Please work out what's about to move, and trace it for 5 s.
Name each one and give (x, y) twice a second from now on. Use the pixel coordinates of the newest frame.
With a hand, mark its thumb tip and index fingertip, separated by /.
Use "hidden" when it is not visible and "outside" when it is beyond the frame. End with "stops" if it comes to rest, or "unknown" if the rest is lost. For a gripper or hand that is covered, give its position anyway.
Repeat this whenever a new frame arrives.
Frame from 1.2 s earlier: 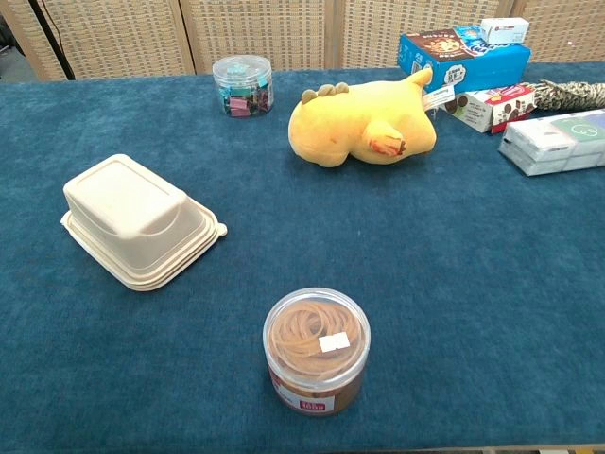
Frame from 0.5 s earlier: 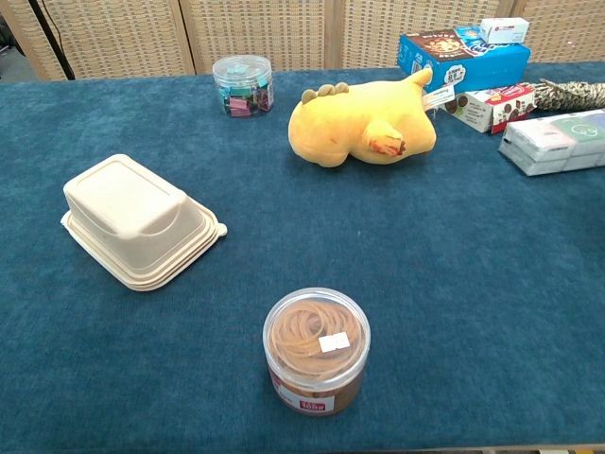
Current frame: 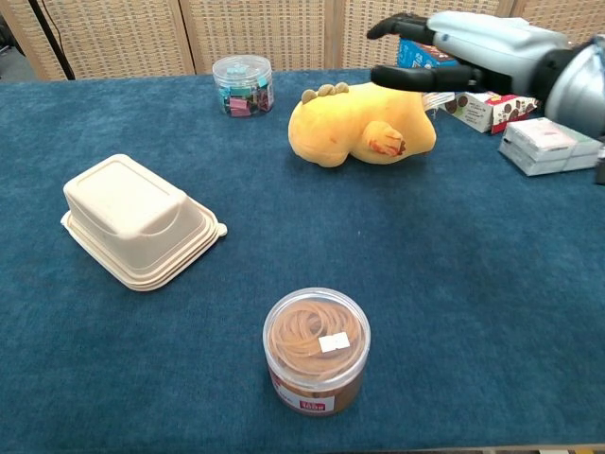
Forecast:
yellow plush dinosaur: (363, 121) (363, 121) (363, 121) (365, 125) (372, 124) (371, 124) (365, 127) (369, 123) (379, 115) (375, 117) (366, 122)
robot hand: (373, 75)/(369, 35) (277, 68)/(296, 36) (246, 74)/(275, 48) (251, 100)/(280, 75) (293, 100)/(320, 82) (312, 80)/(336, 72) (264, 83)/(289, 71) (269, 81)/(295, 69) (328, 67)/(353, 64) (337, 48)/(361, 50) (279, 46)/(304, 46)

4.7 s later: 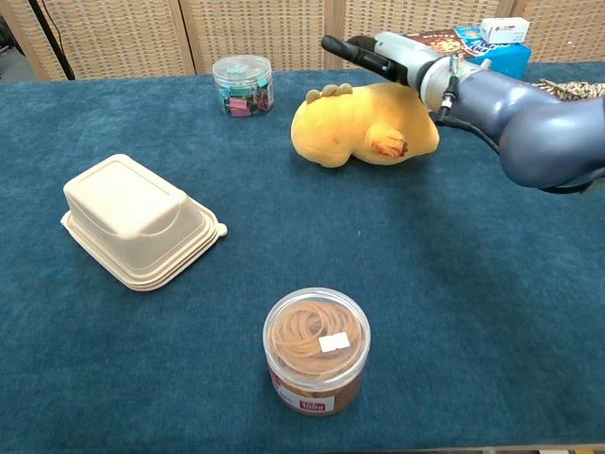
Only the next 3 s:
robot hand: (324, 42)/(346, 45) (249, 49)/(277, 47) (256, 68)/(282, 68) (328, 55)/(352, 56) (359, 37)/(380, 38) (363, 20)/(374, 12) (552, 24)/(581, 13)

